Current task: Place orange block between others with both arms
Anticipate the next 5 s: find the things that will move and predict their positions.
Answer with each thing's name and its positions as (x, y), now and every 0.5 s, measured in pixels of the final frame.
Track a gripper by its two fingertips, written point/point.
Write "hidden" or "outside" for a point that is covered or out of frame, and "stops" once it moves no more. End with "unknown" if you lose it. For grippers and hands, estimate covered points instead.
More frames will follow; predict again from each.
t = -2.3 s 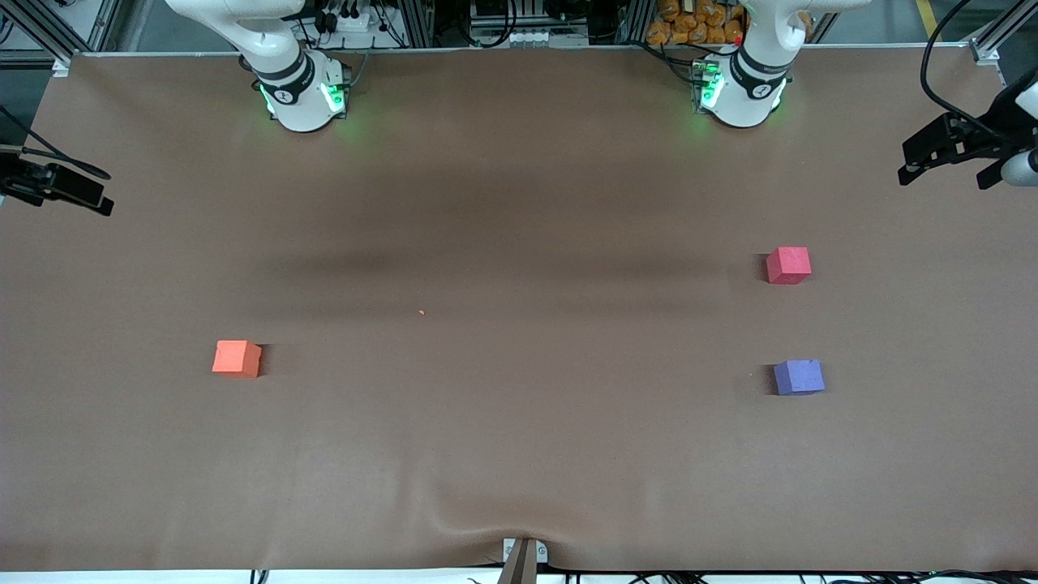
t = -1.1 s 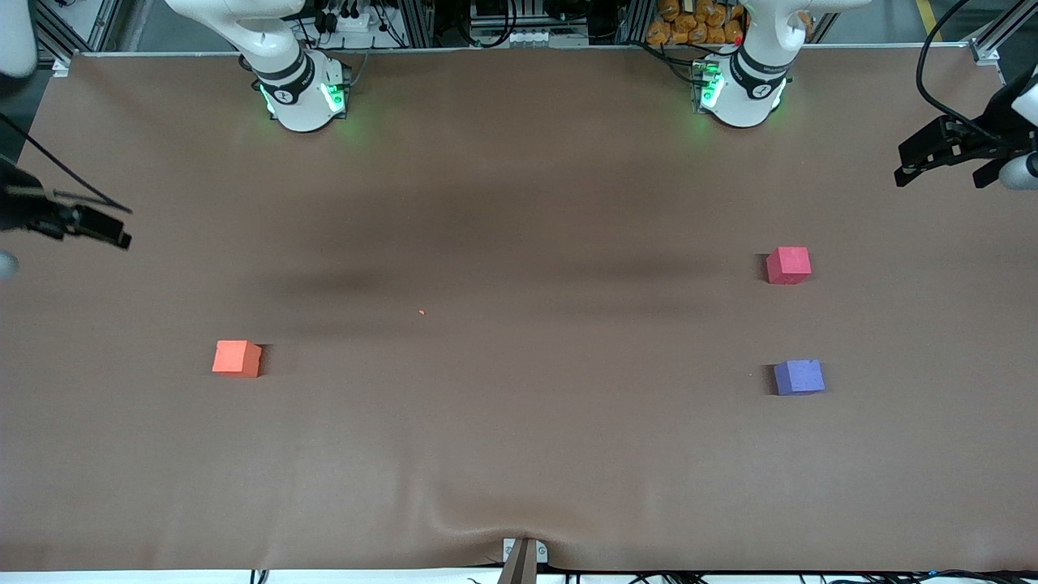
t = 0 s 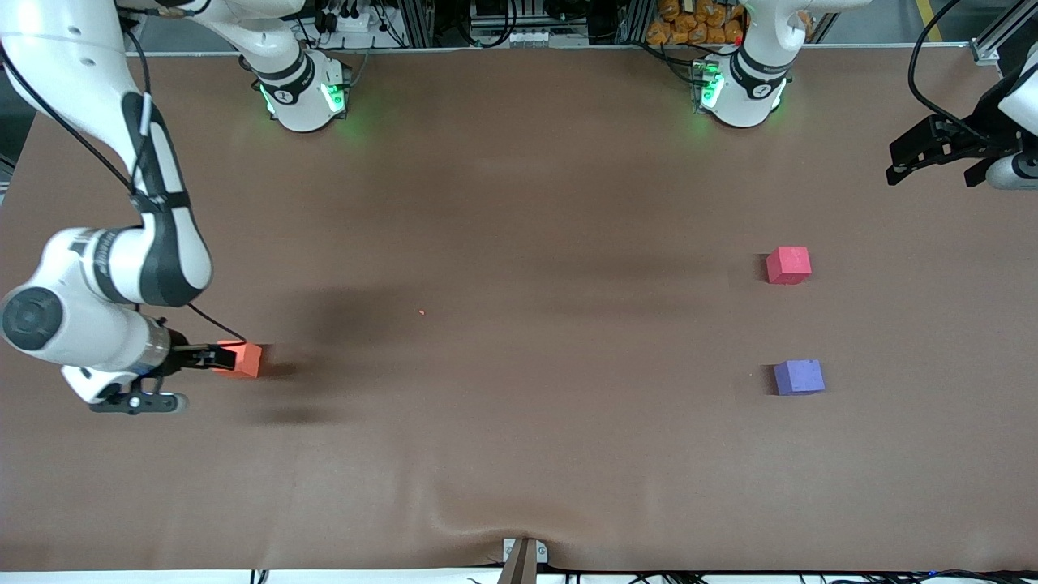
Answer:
orange block: (237, 359) (237, 359) (237, 359) (237, 359) (237, 359) (246, 355) (270, 346) (293, 338) (332, 322) (392, 297) (453, 263)
robot's right gripper: (180, 365)/(229, 365) (191, 363)/(236, 365) (197, 360)/(241, 362) (206, 352)/(250, 354) (216, 362)/(245, 363) (217, 364)/(242, 364) (233, 365)/(259, 364) (268, 341)/(295, 335) (311, 327)/(338, 319) (374, 303)/(399, 292) (438, 262)/(464, 256)

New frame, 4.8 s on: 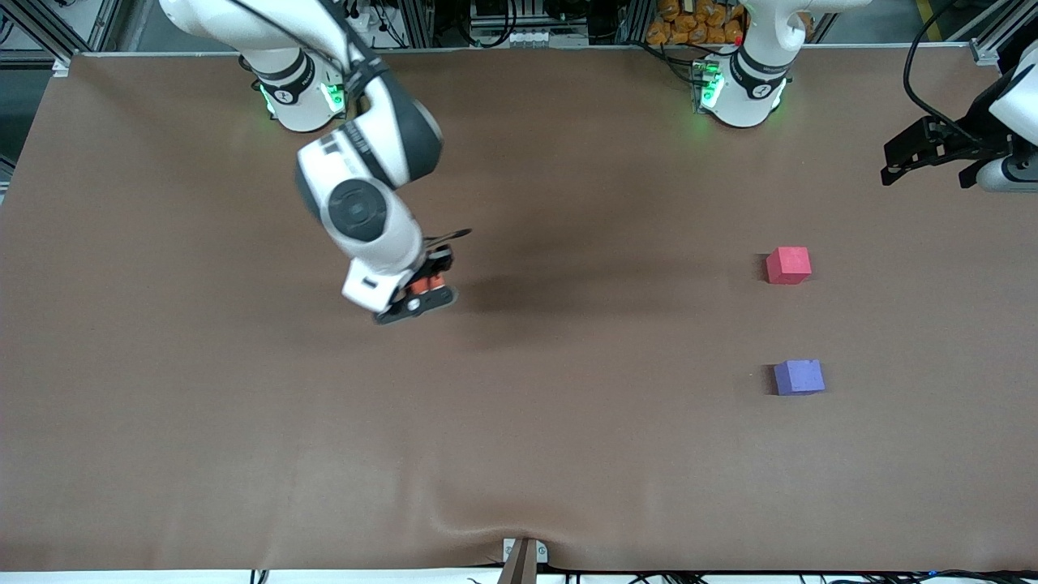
orange block: (427, 279) (480, 248) (519, 238) (533, 247) (540, 258) hidden (540, 258) (540, 258) hidden (540, 258) (540, 258)
robot's left gripper: (885, 180)/(957, 182) (884, 180)/(956, 182) (872, 180)/(944, 183) (840, 189)/(909, 194) (839, 190)/(909, 196) (786, 192)/(853, 198) (692, 201)/(756, 204) (562, 228)/(616, 227) (524, 259)/(572, 255) (518, 269)/(561, 263) (524, 267)/(566, 261)
robot's right gripper: (409, 282)/(435, 273) (462, 250)/(488, 245) (503, 235)/(528, 233) (529, 242)/(552, 242) (525, 258)/(553, 257) (509, 261)/(552, 261) (425, 283)/(475, 283) (290, 325)/(341, 328) (154, 318)/(206, 324) (95, 299)/(151, 302) (87, 283)/(146, 285)

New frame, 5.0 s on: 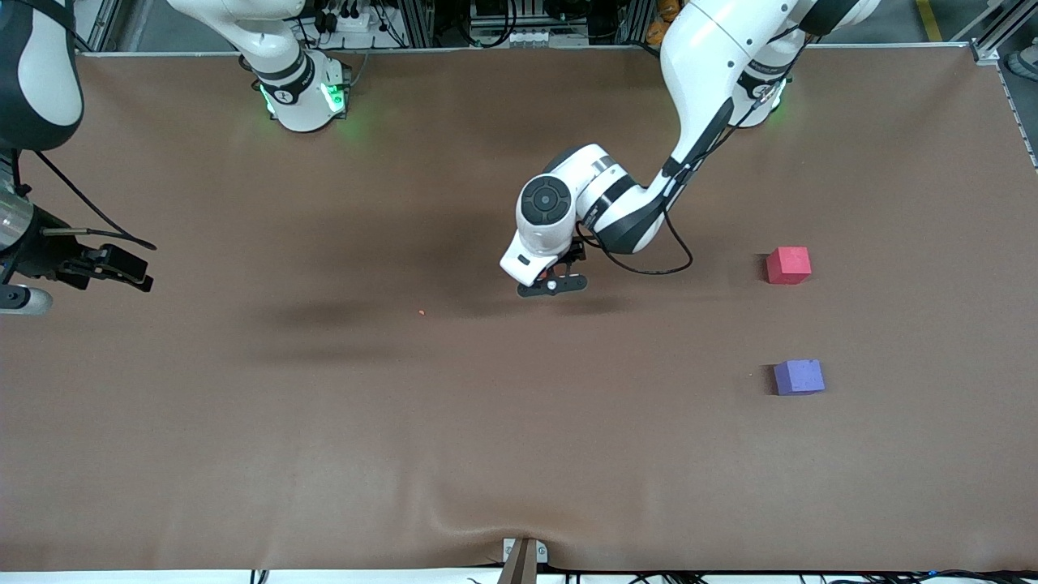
orange block: (540, 258) (540, 258) (540, 258) (542, 259) (592, 293) (713, 325) (805, 321) (793, 316) stops
robot's left gripper: (524, 267)/(566, 261) (516, 255)/(557, 249) (519, 259)/(559, 254) (527, 261)/(551, 257) (566, 298)/(592, 295) (721, 326)/(749, 326) (796, 318)/(822, 320) (784, 313)/(808, 315) (782, 317)/(806, 318) (781, 319)/(815, 320) (785, 329)/(831, 327)
robot's right gripper: (88, 284)/(147, 286) (69, 269)/(132, 267) (64, 247)/(129, 245) (33, 216)/(100, 219) stops

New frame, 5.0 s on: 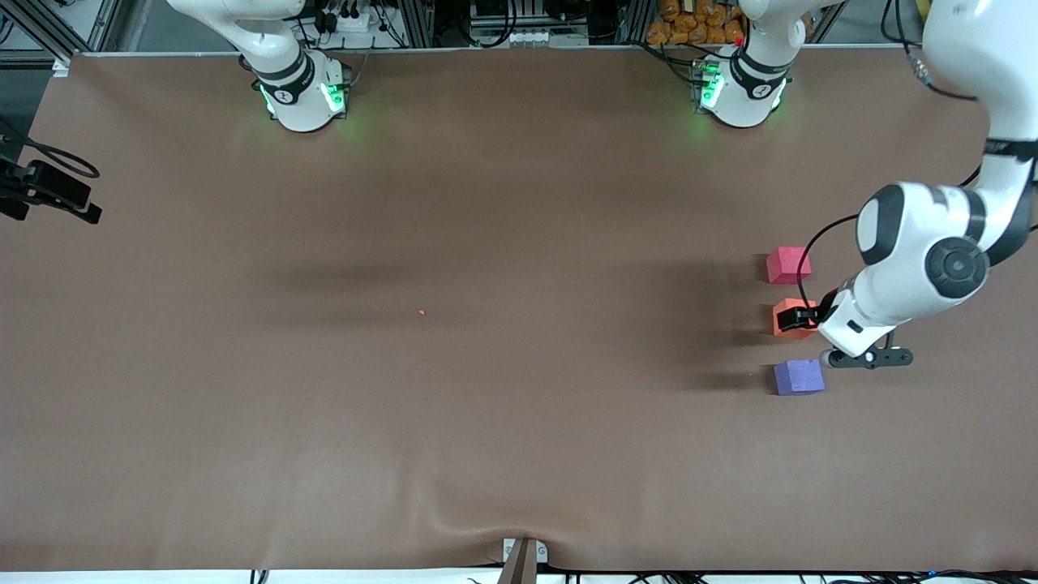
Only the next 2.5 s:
robot's left gripper: (786, 327)/(833, 325) (822, 298)/(882, 292) (870, 264)/(939, 255) (864, 229)/(937, 222) (878, 224)/(951, 219) (893, 204)/(965, 201)

